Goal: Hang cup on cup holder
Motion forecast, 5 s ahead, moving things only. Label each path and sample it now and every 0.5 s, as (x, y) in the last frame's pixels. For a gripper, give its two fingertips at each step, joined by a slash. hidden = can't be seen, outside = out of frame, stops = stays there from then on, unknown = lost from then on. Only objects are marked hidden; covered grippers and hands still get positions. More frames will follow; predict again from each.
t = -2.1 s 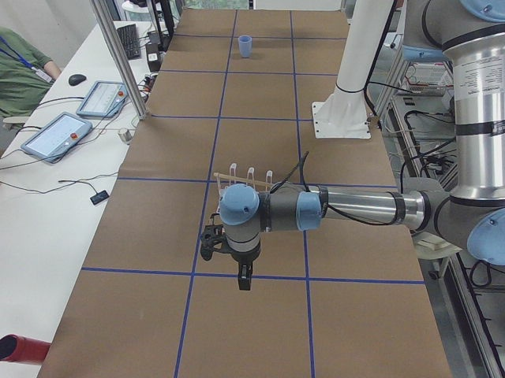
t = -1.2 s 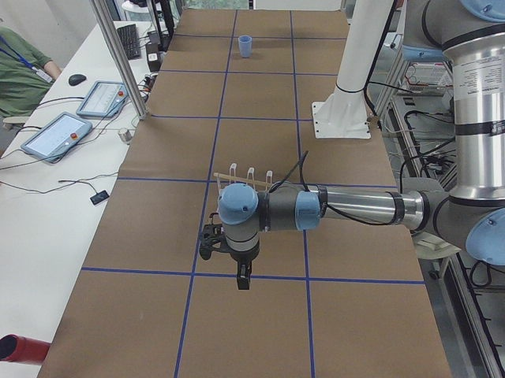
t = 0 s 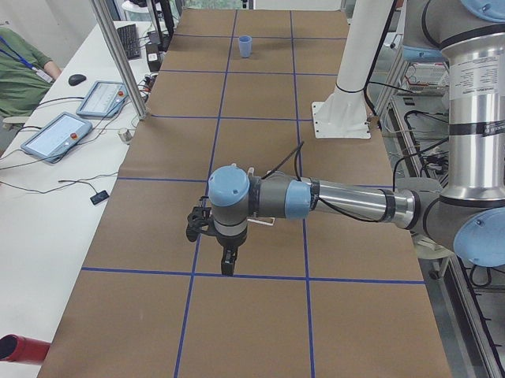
light blue cup: (245, 46) (245, 46) (245, 46) (245, 46) (245, 46) (245, 46) (245, 45) (242, 42) (237, 38) (235, 33) (242, 28)
robot's left gripper: (229, 270)/(235, 242) (215, 261)/(224, 233) (214, 261)/(223, 233) (215, 263)/(223, 236) (214, 263)/(223, 236) (214, 263)/(223, 236) (214, 263)/(223, 235) (209, 254)/(216, 227) (193, 218)/(197, 193) (196, 168)/(198, 144) (205, 113)/(205, 88)
robot's right gripper: (245, 9)/(243, 2) (245, 19)/(241, 13) (244, 27)/(240, 22) (243, 33)/(240, 28) (244, 37)/(241, 32) (245, 41)/(243, 36) (244, 40)/(244, 39) (243, 35)/(243, 35) (236, 31)/(236, 30) (236, 29)/(235, 29) (239, 25)/(239, 25)

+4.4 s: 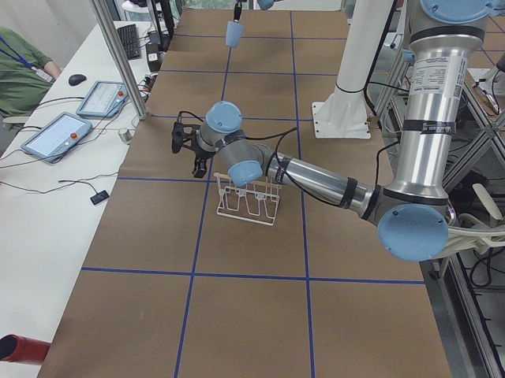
light blue cup: (234, 34) (241, 29) (248, 24) (255, 19) (261, 17) (266, 15) (270, 14) (272, 15) stops
robot's left gripper: (194, 175)/(197, 151) (203, 121)/(204, 96) (223, 75)/(221, 50) (248, 52)/(242, 28) (258, 42)/(252, 19) (263, 40)/(256, 17) (267, 40)/(260, 17) (270, 38)/(262, 16) (271, 38)/(263, 16) (272, 38)/(265, 16) (274, 34)/(266, 18)
robot's right gripper: (235, 29)/(235, 29) (238, 25)/(238, 25) (245, 25)/(245, 26) (254, 26)/(254, 27) (261, 25)/(261, 26) (265, 25)/(265, 26) (267, 25)/(267, 26) (269, 27)/(269, 28) stops

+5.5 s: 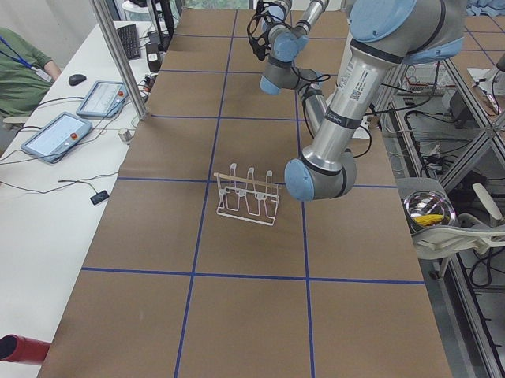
light blue cup: (275, 15) (263, 20) (247, 35) (231, 52) (217, 68) (218, 79) (218, 98) (219, 116) (221, 132) (223, 145) (225, 151)
robot's left gripper: (274, 32)/(267, 17) (264, 34)/(257, 18) (243, 50)/(237, 33) (226, 70)/(223, 53) (219, 76)/(217, 59) (221, 85)/(219, 68) (216, 102)/(216, 87) (220, 122)/(221, 110) (221, 136)/(222, 125) (221, 145)/(222, 135) (223, 151)/(224, 141)
robot's right gripper: (271, 17)/(267, 37) (266, 17)/(263, 37) (237, 26)/(232, 37) (218, 28)/(215, 29) (221, 15)/(218, 11) (239, 21)/(238, 16) (243, 17)/(243, 10) (245, 7)/outside stops

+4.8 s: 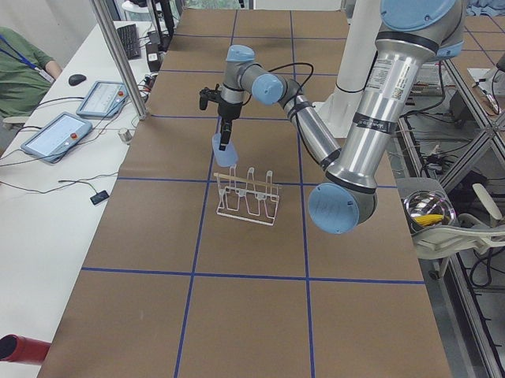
light blue cup: (225, 150) (226, 153) (228, 159) (232, 166) (235, 173) hidden hidden hidden hidden hidden (235, 174)
robot's left gripper: (222, 150)/(223, 139) (223, 153)/(224, 143) (225, 158)/(225, 147) (226, 165)/(226, 152) (226, 174)/(228, 159) (217, 173)/(221, 156) (200, 197)/(210, 179) (203, 244)/(212, 220) (206, 271)/(212, 243) (203, 272)/(210, 245) (203, 274)/(210, 247)

